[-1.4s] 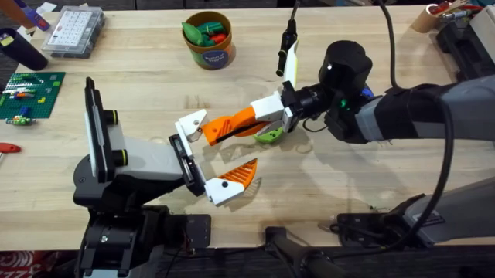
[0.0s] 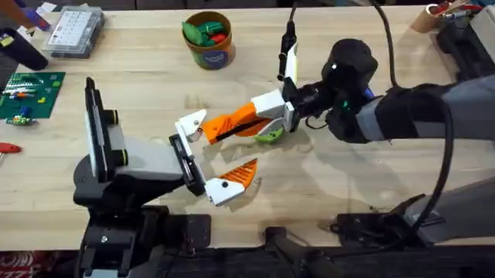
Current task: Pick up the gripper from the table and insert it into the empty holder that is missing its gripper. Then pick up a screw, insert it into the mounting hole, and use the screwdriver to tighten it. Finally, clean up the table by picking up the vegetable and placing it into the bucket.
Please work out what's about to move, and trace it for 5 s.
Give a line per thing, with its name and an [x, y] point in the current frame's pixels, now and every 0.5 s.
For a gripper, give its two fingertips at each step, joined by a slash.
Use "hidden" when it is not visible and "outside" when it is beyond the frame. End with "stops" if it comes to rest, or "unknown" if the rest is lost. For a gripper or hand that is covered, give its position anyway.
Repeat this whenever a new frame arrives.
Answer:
orange gripper finger: [224, 127] [221, 127] [217, 126] [215, 125] stops
robot's right gripper: [234, 125]/[234, 125] [231, 124]/[231, 124] [226, 124]/[226, 124] [223, 123]/[223, 123] [220, 125]/[220, 125] [214, 122]/[214, 122] [213, 121]/[213, 121] [213, 121]/[213, 121] [213, 120]/[214, 123] [207, 111]/[217, 133] [210, 116]/[222, 137]

